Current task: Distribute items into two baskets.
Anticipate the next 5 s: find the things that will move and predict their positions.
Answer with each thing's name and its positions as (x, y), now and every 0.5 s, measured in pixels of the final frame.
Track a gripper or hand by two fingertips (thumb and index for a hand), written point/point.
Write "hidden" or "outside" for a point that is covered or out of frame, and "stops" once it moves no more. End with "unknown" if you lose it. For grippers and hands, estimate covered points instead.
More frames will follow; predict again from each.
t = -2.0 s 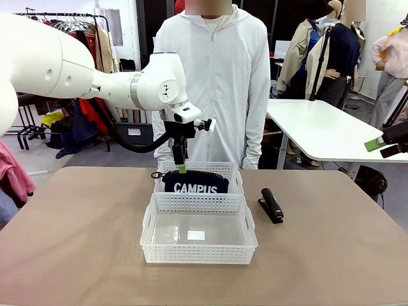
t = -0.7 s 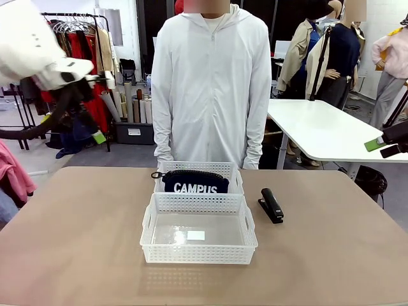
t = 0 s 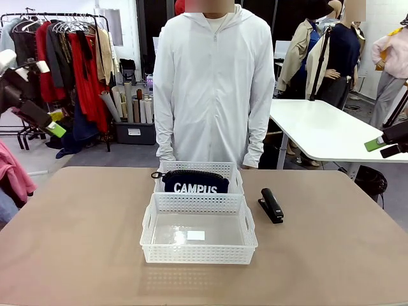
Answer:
hand on the right: (243, 180)/(249, 188) (245, 168)/(256, 179) (248, 157)/(263, 170) (247, 162)/(264, 176) (245, 159)/(263, 172) (245, 159)/(263, 172) (246, 159)/(263, 173) stops
robot's left gripper: (61, 135)/(53, 134) (47, 142)/(41, 143) stops
robot's right gripper: (381, 155)/(367, 148) (381, 155)/(367, 148) (381, 155)/(367, 148) (381, 155)/(367, 148) (381, 155)/(367, 148) (381, 155)/(367, 148) (381, 155)/(367, 148) (356, 158)/(341, 154) (327, 166)/(311, 166) (310, 182)/(293, 186) (299, 190)/(281, 198)

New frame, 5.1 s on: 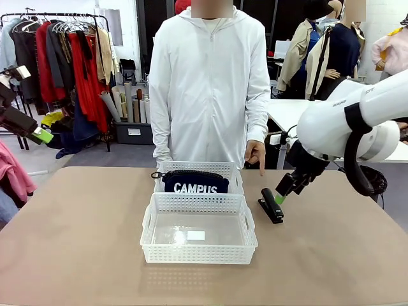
black stapler: (272, 206) (272, 206) (272, 206) (272, 206) (272, 206) (272, 206) (272, 206) (279, 203) (284, 193) (290, 184) (315, 174)
hand on the right: (247, 161)/(262, 176) (246, 161)/(262, 177) (246, 161)/(261, 177) (247, 161)/(261, 177) (247, 161)/(261, 177) (247, 161)/(262, 177) (247, 161)/(262, 177) (240, 156)/(237, 160) outside outside outside
robot's right gripper: (297, 192)/(280, 200) (290, 197)/(272, 205) (286, 199)/(268, 208) (285, 201)/(267, 211) (284, 203)/(265, 213) (278, 202)/(265, 209) (275, 204)/(269, 208) (274, 208)/(274, 208) (274, 208)/(274, 208) (277, 196)/(277, 196) (310, 183)/(310, 183)

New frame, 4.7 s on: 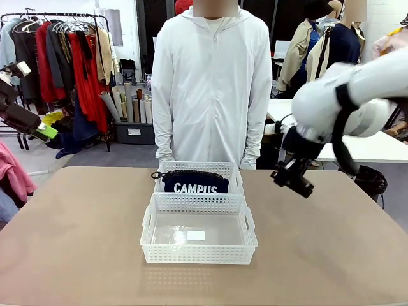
black stapler: (293, 180) (330, 170) (337, 170) (337, 170) (337, 170) (337, 170) (335, 171) (325, 174) (307, 181) (282, 190) (250, 197)
hand on the left: outside outside outside (208, 141)/(207, 145) (207, 147)/(209, 156) (200, 169)/(191, 192) (197, 165)/(190, 189) (195, 167)/(188, 189) (195, 167)/(187, 189) stops
robot's right gripper: (287, 187)/(287, 187) (319, 183)/(319, 183) (327, 183)/(327, 183) (327, 184)/(327, 184) (327, 184)/(327, 184) (327, 184)/(327, 184) (327, 184)/(327, 184) (318, 187)/(318, 187) (297, 196)/(297, 196) (280, 203)/(280, 203) (243, 213)/(243, 213)

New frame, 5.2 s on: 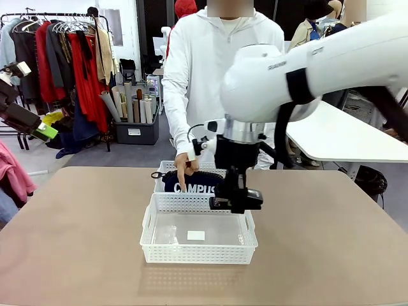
black stapler: (236, 199) (217, 204) (204, 212) (202, 221) (201, 227) (199, 229) (197, 230) stops
robot's right gripper: (232, 214)/(232, 214) (211, 215)/(211, 215) (201, 225)/(201, 225) (199, 234)/(199, 234) (199, 239)/(199, 239) (196, 237)/(197, 241) (193, 230)/(197, 242) (195, 218)/(201, 238) (198, 213)/(204, 233) stops

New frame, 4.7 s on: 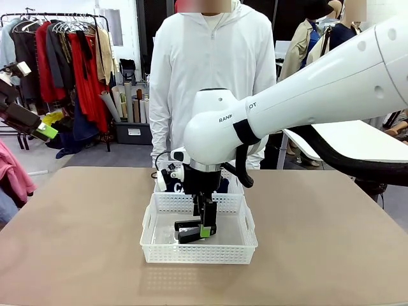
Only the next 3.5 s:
robot's right gripper: (198, 215)/(204, 235) (198, 215)/(204, 235) (199, 213)/(204, 232) (243, 184)/(240, 194) (301, 172)/(299, 170) (337, 158)/(336, 149) (353, 163)/(353, 153) (352, 164)/(352, 154)

